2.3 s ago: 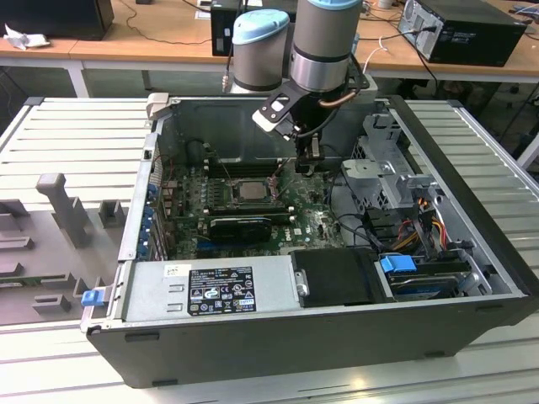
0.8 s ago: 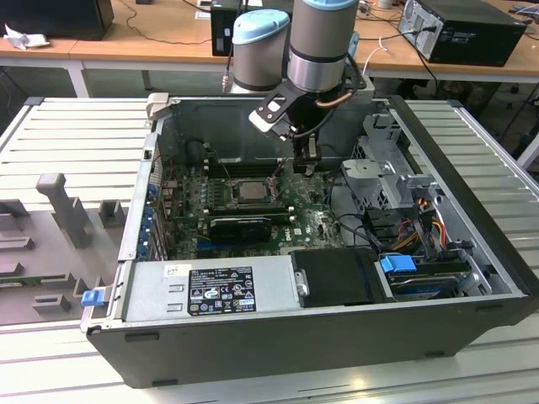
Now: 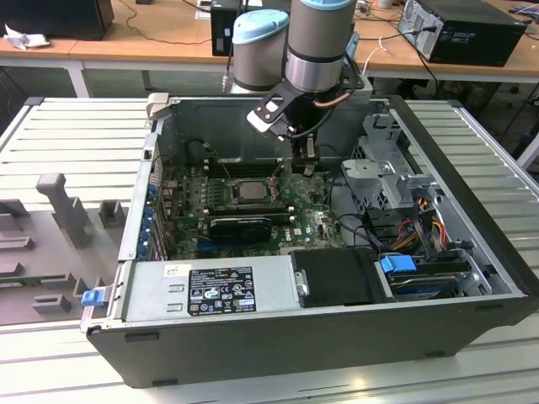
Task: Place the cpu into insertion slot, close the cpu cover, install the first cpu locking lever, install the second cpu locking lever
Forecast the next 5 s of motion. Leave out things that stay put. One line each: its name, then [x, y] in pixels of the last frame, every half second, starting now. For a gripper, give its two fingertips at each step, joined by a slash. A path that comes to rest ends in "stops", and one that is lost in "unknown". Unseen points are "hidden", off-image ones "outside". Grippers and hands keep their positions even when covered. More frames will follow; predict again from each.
metal cpu socket cover: [280, 177] [280, 177] [279, 176] [278, 176] [277, 176] [277, 176] [276, 176] [274, 175] [273, 175] [270, 177] [265, 181]
gripper: [298, 173]/[298, 172] [297, 173]/[297, 172] [296, 173]/[295, 172] [294, 173]/[294, 173] [293, 173]/[292, 173] [290, 173]/[290, 173] [289, 173]/[289, 173] [287, 173]/[287, 173] [285, 173]/[285, 173] stops

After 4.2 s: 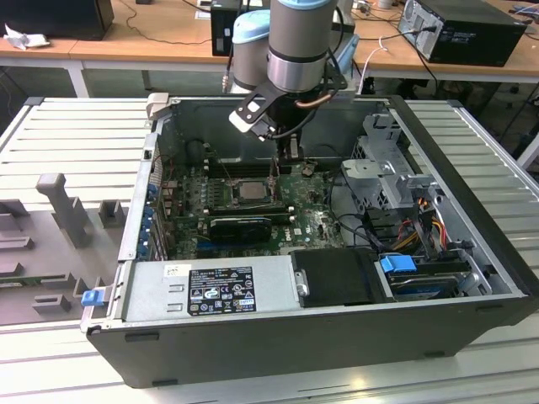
metal cpu socket cover: [273, 175] [268, 179] [264, 182] [259, 186] [254, 189] stops
gripper: [284, 173]/[284, 173] [283, 173]/[283, 173] [282, 173]/[281, 173] [280, 173]/[280, 173] [270, 178]/[270, 178] [258, 181]/[258, 181] [254, 181]/[254, 181] stops

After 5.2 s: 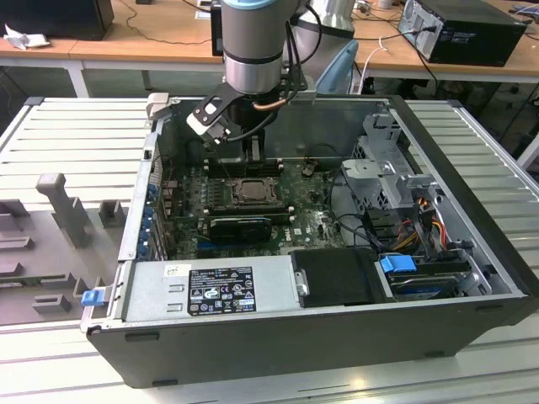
gripper: [252, 175]/[252, 175] [253, 172]/[253, 172] [253, 170]/[253, 169] [253, 169]/[253, 169] [253, 168]/[253, 168] [253, 168]/[253, 168] [253, 167]/[253, 167] [253, 166]/[253, 166] [253, 164]/[253, 164] [253, 159]/[253, 159] [253, 152]/[253, 152]

